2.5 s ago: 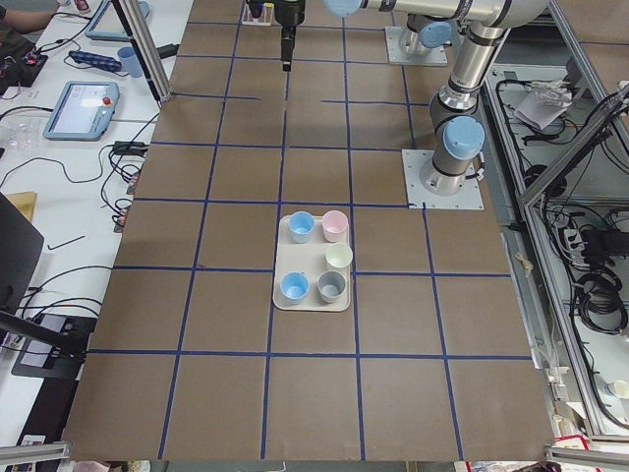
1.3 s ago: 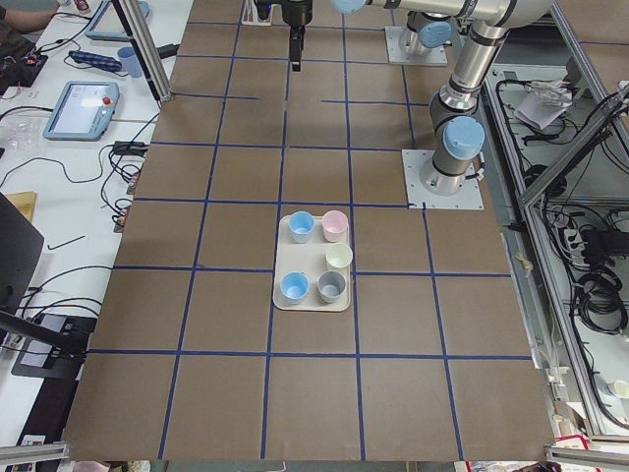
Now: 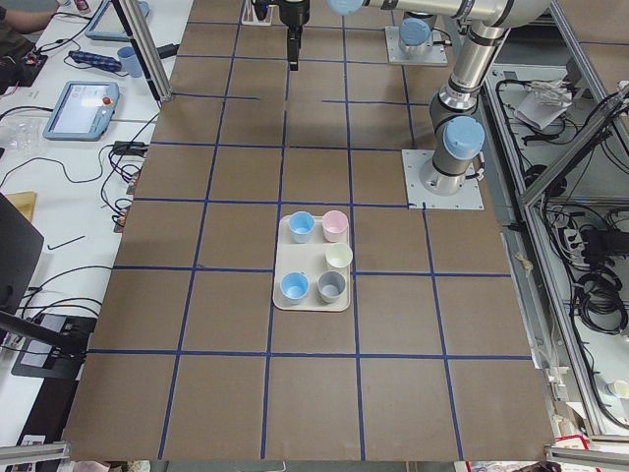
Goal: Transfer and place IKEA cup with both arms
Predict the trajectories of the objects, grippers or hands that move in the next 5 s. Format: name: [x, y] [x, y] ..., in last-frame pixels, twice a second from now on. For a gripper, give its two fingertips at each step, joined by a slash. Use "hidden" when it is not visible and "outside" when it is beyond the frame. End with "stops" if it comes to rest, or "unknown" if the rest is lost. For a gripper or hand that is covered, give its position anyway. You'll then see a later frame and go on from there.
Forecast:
robot's left gripper: [294, 71]/[297, 51] [296, 63]/[298, 39] [296, 64]/[298, 40] [299, 66]/[300, 41] [296, 66]/[298, 41] [294, 65]/[295, 41] [294, 65]/[295, 40] [295, 68]/[295, 43] [296, 69]/[296, 44] [295, 63]/[293, 37] [294, 59]/[292, 31]

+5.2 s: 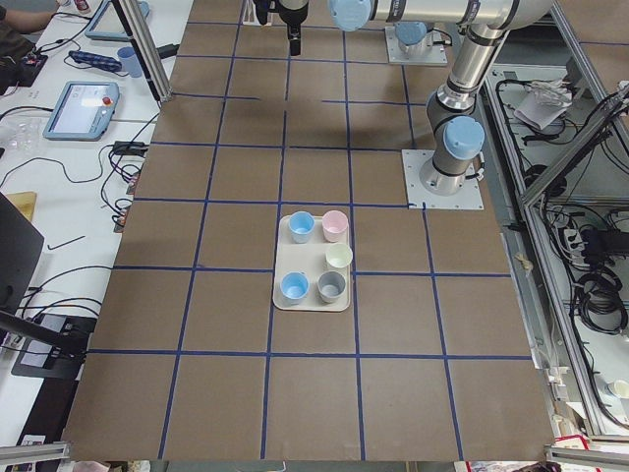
robot's left gripper: [294, 55]/[292, 27] [295, 26]/outside [299, 0]/outside [305, 2]/outside outside outside outside outside outside outside outside

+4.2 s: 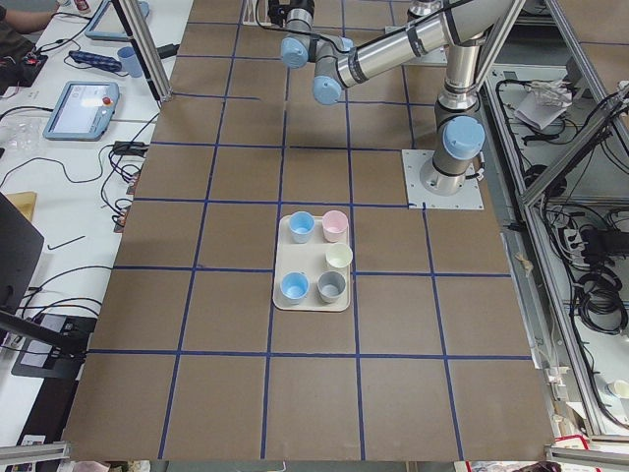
yellow cup: hidden hidden hidden hidden hidden hidden [287, 8] [271, 32] [269, 71] [271, 115] [278, 158]
robot's left gripper: outside outside outside outside outside outside [285, 4]/[285, 2] [267, 42]/[267, 41] [260, 83]/[260, 82] [266, 126]/[266, 125] [277, 170]/[278, 169]

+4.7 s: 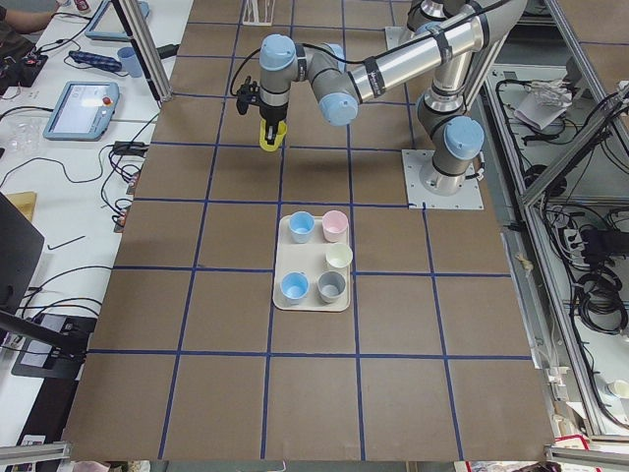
yellow cup: [272, 136] [284, 178] [295, 220] [301, 244] [301, 250] [299, 256] [297, 261] stops
robot's left gripper: [271, 144]/[271, 143] [284, 201]/[285, 200] [293, 250]/[293, 249] [298, 258]/[299, 257] [298, 262]/[299, 261] [292, 274]/[300, 252] [287, 274]/[298, 245] [277, 237]/[287, 208] [269, 147]/[276, 124] [292, 81]/[294, 62] [300, 79]/[300, 59]

